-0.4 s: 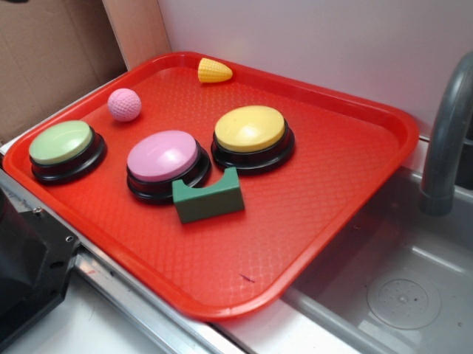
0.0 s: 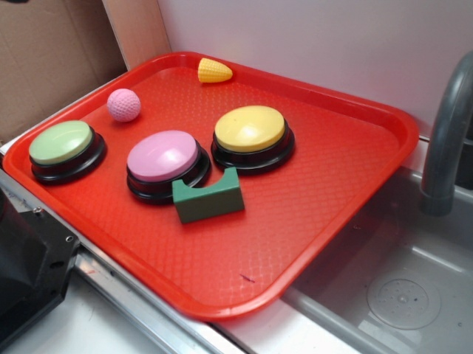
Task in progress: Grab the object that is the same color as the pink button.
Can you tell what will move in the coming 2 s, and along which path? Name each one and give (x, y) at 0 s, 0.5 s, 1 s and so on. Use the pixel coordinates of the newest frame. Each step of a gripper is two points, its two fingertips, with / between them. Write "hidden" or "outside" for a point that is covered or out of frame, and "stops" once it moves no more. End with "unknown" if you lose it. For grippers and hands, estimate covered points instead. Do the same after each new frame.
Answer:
pink golf ball: (124, 105) (124, 105) (124, 105) (120, 107) (95, 69)
robot's right gripper: outside/(27, 5) (53, 51)/(101, 52) (87, 79)/(132, 77) (115, 112)/(150, 112) (97, 73)/(123, 74)

